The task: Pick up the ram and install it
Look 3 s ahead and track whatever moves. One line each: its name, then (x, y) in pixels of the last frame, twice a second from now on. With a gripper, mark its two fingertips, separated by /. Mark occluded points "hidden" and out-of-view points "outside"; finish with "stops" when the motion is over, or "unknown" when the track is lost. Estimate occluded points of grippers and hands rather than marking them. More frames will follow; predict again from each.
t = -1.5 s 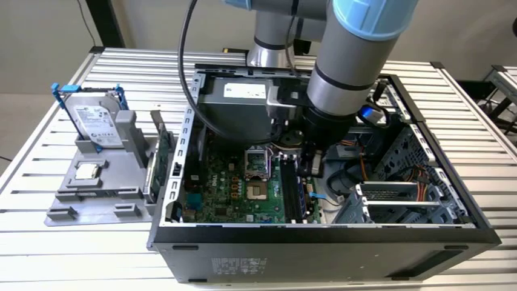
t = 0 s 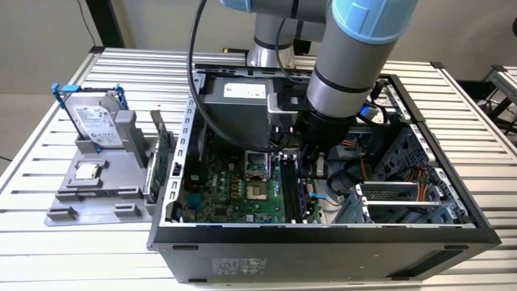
gripper: (302, 175)/(302, 175) (301, 177)/(301, 177) (300, 179)/(300, 179) (299, 182)/(299, 182) (301, 176)/(301, 176) (304, 169)/(304, 169) (307, 161)/(307, 161)

